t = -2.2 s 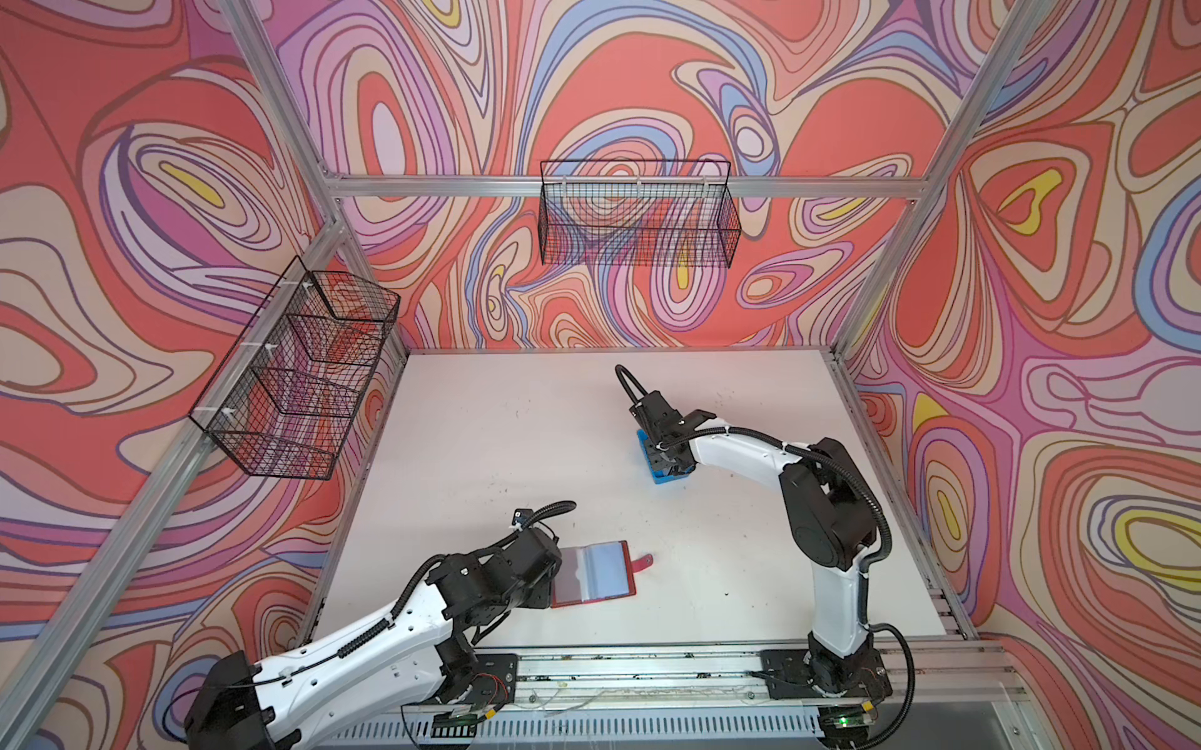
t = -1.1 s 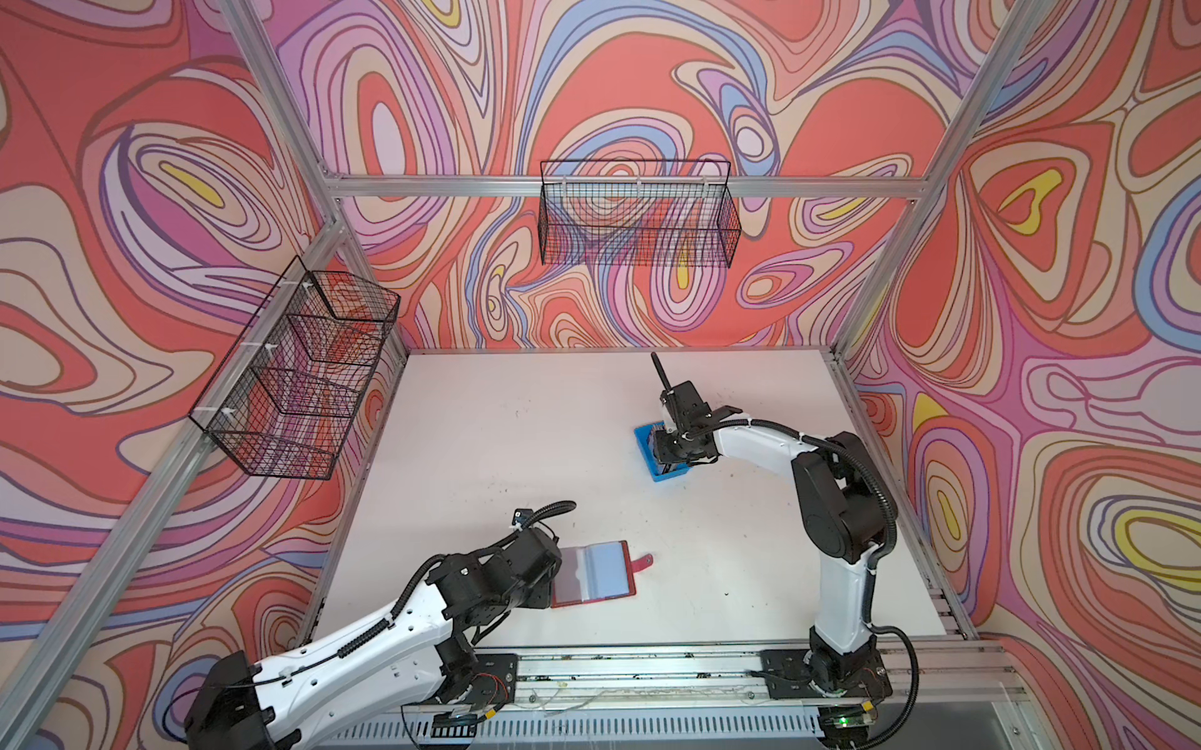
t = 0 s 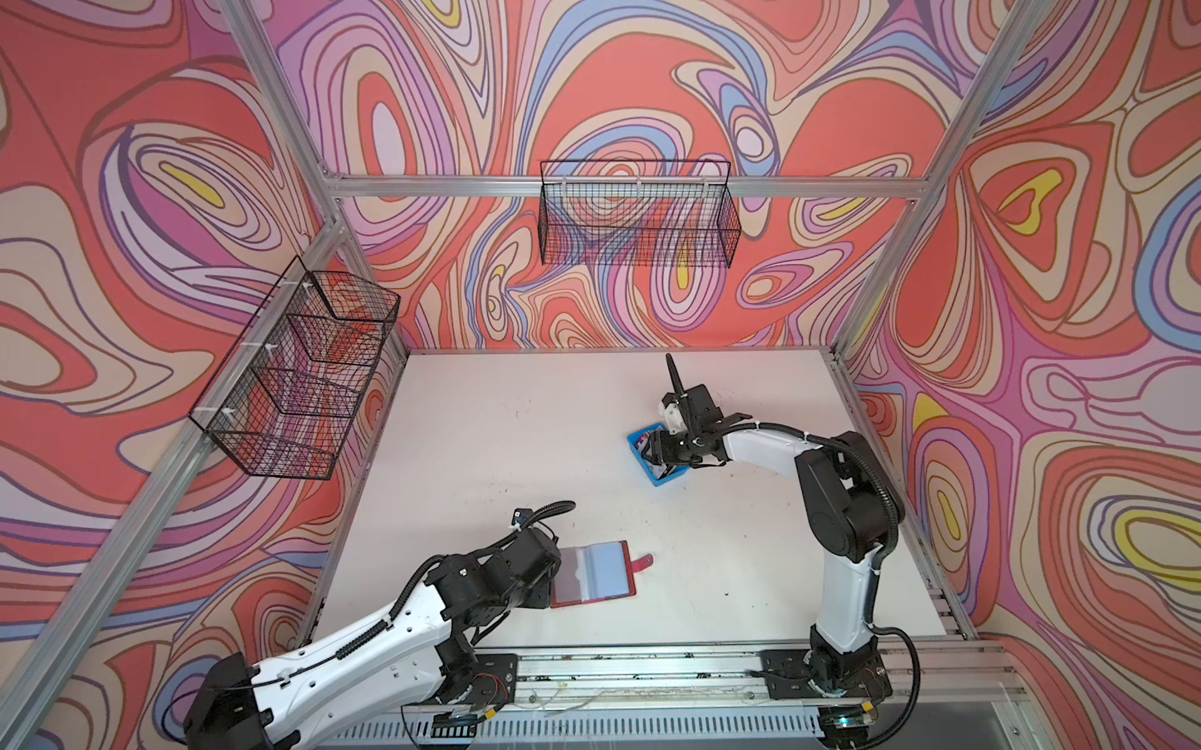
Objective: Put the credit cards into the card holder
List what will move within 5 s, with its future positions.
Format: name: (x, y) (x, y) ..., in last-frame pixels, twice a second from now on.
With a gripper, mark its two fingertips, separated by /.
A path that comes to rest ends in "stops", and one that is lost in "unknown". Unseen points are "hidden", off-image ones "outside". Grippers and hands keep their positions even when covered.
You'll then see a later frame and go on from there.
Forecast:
black credit card: hidden hidden hidden hidden hidden (670, 448) (671, 447) (672, 446) (672, 446) (679, 441) (696, 429)
robot's right gripper: (643, 455)/(664, 455) (645, 454)/(666, 454) (646, 451)/(667, 451) (650, 448)/(671, 449) (656, 445)/(675, 446) (662, 444)/(681, 445) (669, 443)/(680, 443) (674, 442)/(679, 443) (678, 439)/(681, 439) (681, 440)/(681, 440) (689, 432)/(689, 432)

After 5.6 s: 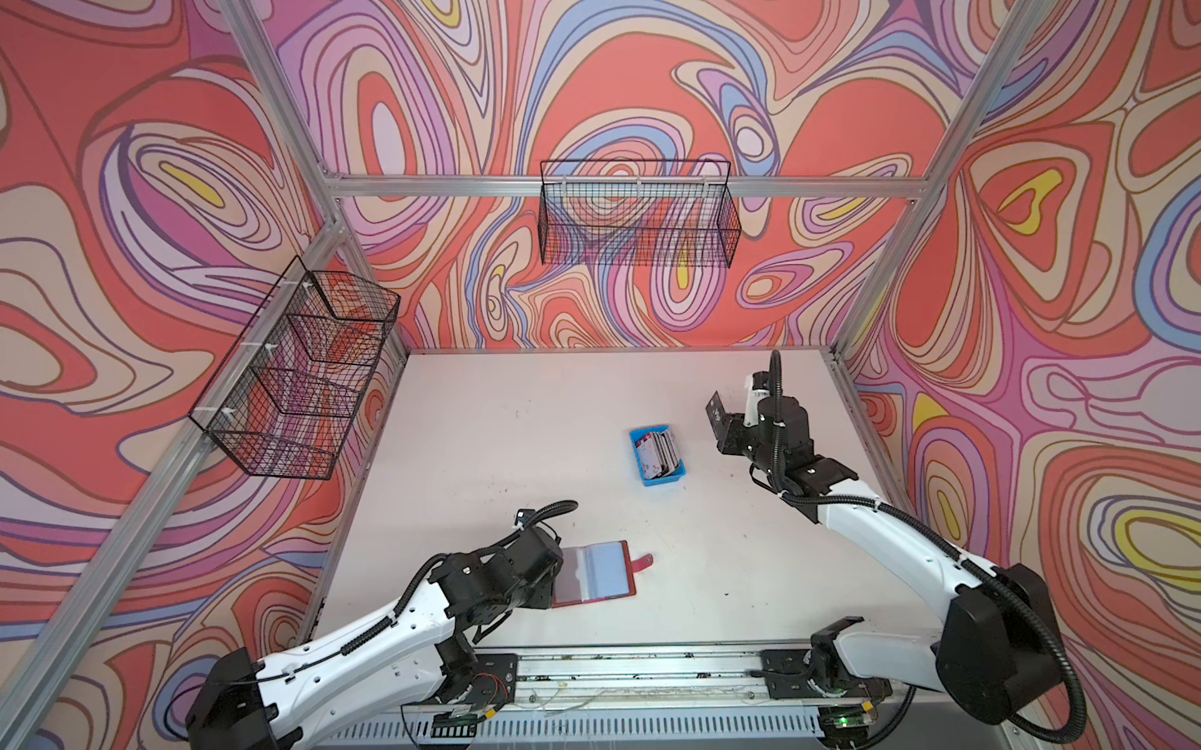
black credit card: (717, 414) (714, 412) (639, 504) (606, 553) (602, 561) (596, 567) stops
robot's right gripper: (723, 417)/(723, 417) (735, 414)/(735, 414) (637, 540)/(637, 540) (618, 565)/(618, 565) (612, 569)/(612, 569) (610, 574)/(610, 574) stops

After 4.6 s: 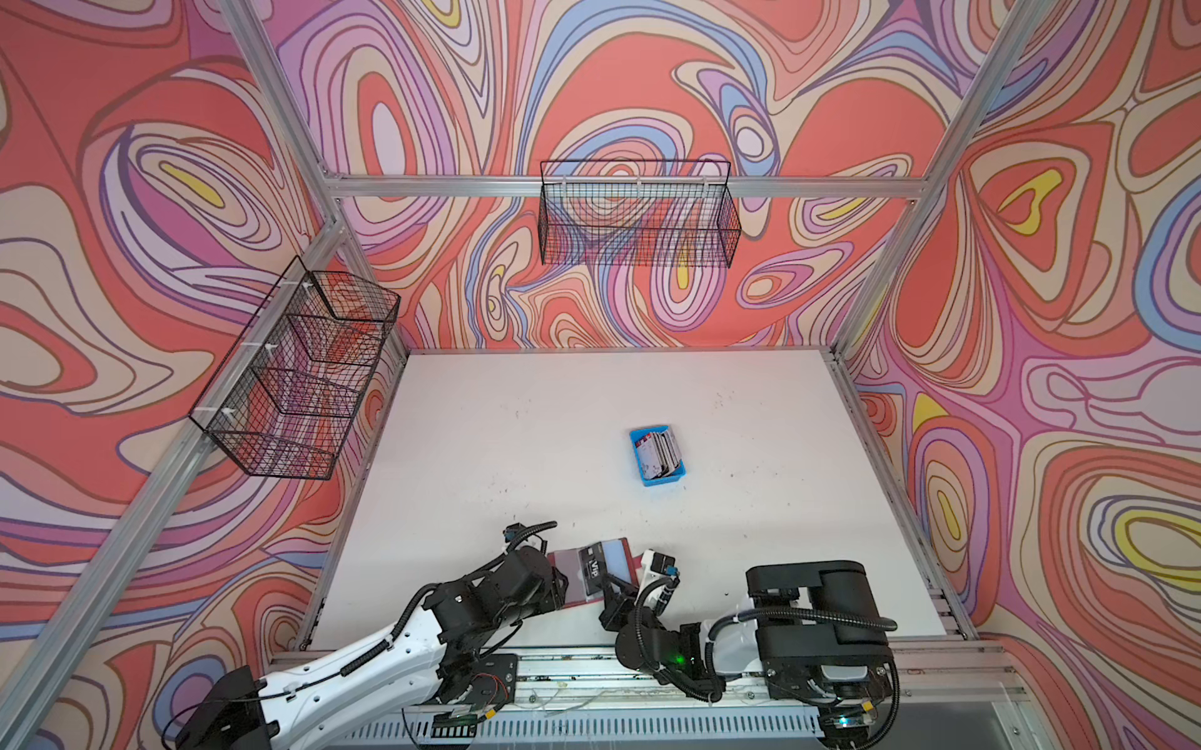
black credit card: (593, 568) (587, 570) (582, 572) (576, 574) (578, 577) stops
robot's right gripper: (605, 576)/(605, 576) (599, 577)/(599, 577) (592, 579)/(592, 579) (589, 581)/(589, 581) (595, 570)/(615, 576) (593, 558)/(614, 563) (584, 562)/(599, 565) (578, 566)/(590, 568) (576, 573)/(586, 575) (588, 570)/(601, 572) (602, 557)/(620, 559)

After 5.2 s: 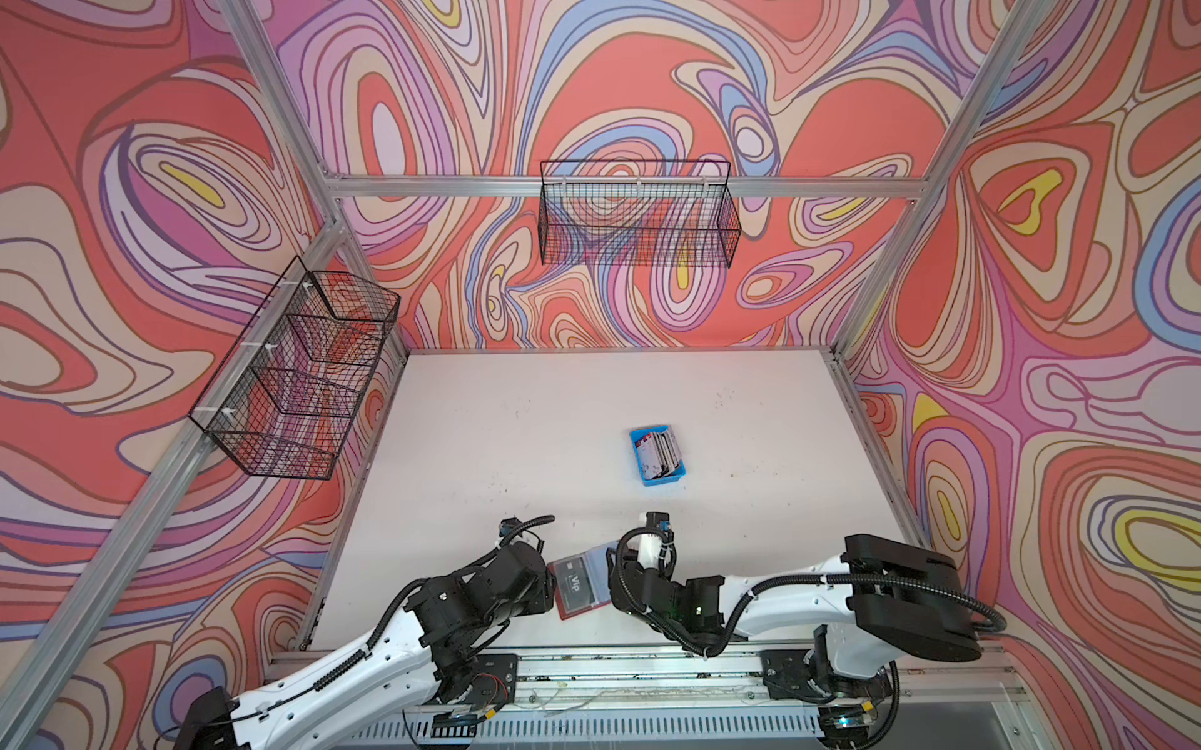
robot's right gripper: (608, 552)/(626, 553) (602, 555)/(622, 554) (600, 563)/(621, 561) (598, 565)/(618, 563) (591, 568)/(610, 566) (598, 564)/(617, 562) (605, 565)/(624, 563) (593, 566)/(611, 565) (576, 576)/(591, 574) (568, 579)/(580, 578) (558, 585)/(569, 584)

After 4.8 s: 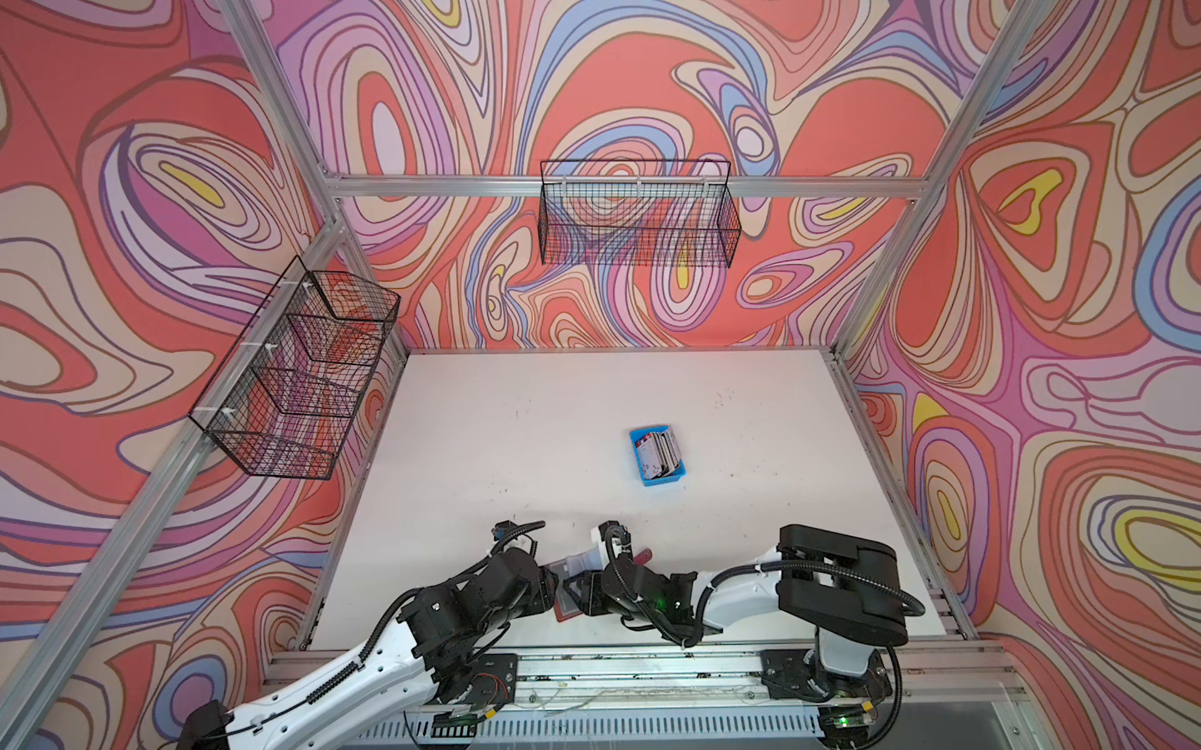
robot's left gripper: (534, 584)/(557, 579) (546, 563)/(562, 559) (573, 549)/(587, 546) (569, 551)/(582, 546) (560, 562)/(573, 555) (559, 565)/(572, 557) (561, 566)/(573, 558) (542, 566)/(557, 558) (493, 566)/(527, 551) (478, 579)/(514, 564) (477, 575)/(517, 558)
robot's right gripper: (564, 585)/(576, 584) (557, 585)/(568, 584) (553, 586)/(563, 586) (552, 589)/(562, 589) (552, 589)/(562, 588) (563, 582)/(578, 580) (562, 585)/(577, 583) (544, 593)/(558, 591) (549, 579)/(566, 574) (667, 389)/(693, 395) (680, 417)/(716, 423)

